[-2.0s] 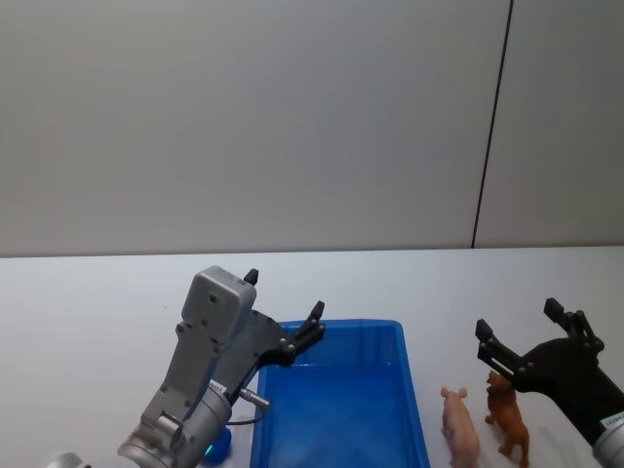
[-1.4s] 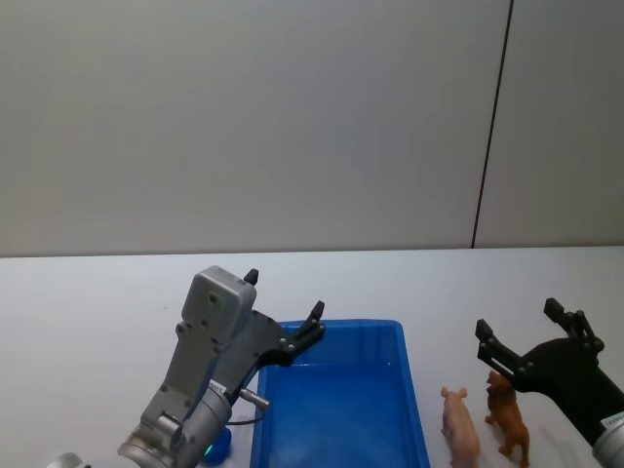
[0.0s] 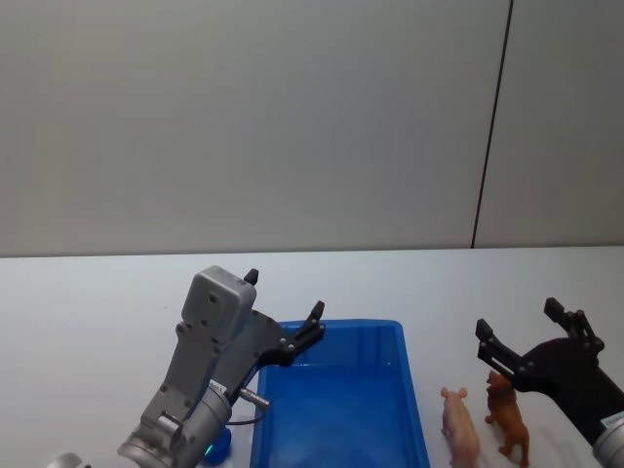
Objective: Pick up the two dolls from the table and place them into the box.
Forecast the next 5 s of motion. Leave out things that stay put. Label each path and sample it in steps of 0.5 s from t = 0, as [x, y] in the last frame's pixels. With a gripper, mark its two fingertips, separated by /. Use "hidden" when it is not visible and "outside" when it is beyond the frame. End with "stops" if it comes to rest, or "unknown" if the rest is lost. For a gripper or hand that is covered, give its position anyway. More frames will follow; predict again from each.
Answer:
brown toy lion: [508, 416] [508, 416] [508, 416] [508, 416] [508, 416] [508, 406] [491, 372] [439, 333] [363, 351] [311, 431] [314, 431]
robot's right gripper: [480, 326]/[545, 304] [485, 342]/[548, 324] [492, 378]/[555, 361] [493, 411]/[555, 395] [494, 426]/[543, 412] [502, 427]/[523, 421] [487, 385]/[506, 378] [433, 347]/[451, 338] [358, 354]/[379, 340] [336, 362]/[380, 332] [370, 359]/[425, 328]

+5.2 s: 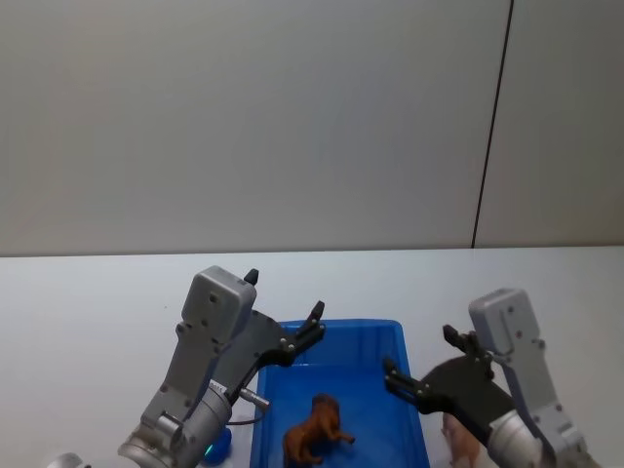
pink toy pig: [460, 429] [460, 429] [460, 429] [459, 428] [458, 421] [462, 401] [432, 357] [379, 378] [356, 403] stops
robot's right gripper: [388, 363]/[445, 334] [422, 399]/[481, 371] [430, 422]/[489, 395] [430, 432]/[475, 413] [442, 435]/[464, 426] [449, 409]/[471, 401] [418, 363]/[439, 353] [363, 343]/[393, 328] [350, 345]/[402, 320] [401, 341]/[458, 322] [435, 339]/[495, 324]

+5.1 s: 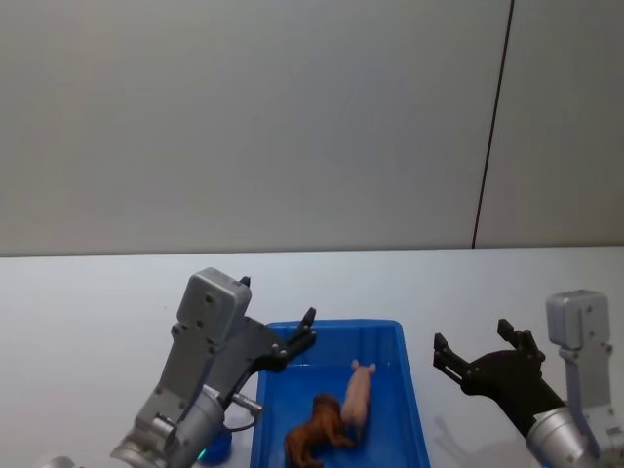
rounded blue toy: [211, 439] [211, 439] [211, 439] [211, 439] [211, 439] [209, 438] [212, 430] [218, 410] [233, 377] [275, 355] [306, 347]
robot's left gripper: [243, 283]/[305, 313] [204, 321]/[265, 345] [164, 369]/[225, 387] [160, 388]/[218, 404] [172, 394]/[228, 410] [184, 411]/[226, 423] [203, 413]/[220, 419] [214, 391]/[227, 396] [228, 360]/[237, 364] [279, 334]/[284, 338] [321, 331]/[326, 335]

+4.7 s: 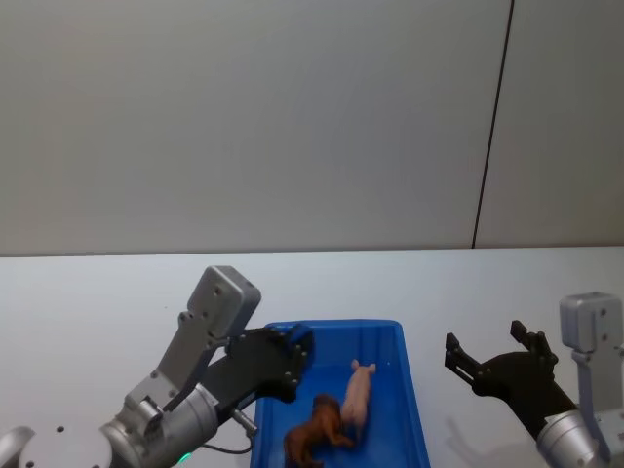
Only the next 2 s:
rounded blue toy: [294, 347] [314, 347] [320, 364] [307, 407] [293, 450]
robot's left gripper: [300, 331]/[305, 335] [328, 330]/[333, 335] [336, 330]/[341, 334] [335, 323]/[352, 339] [325, 311]/[367, 350]

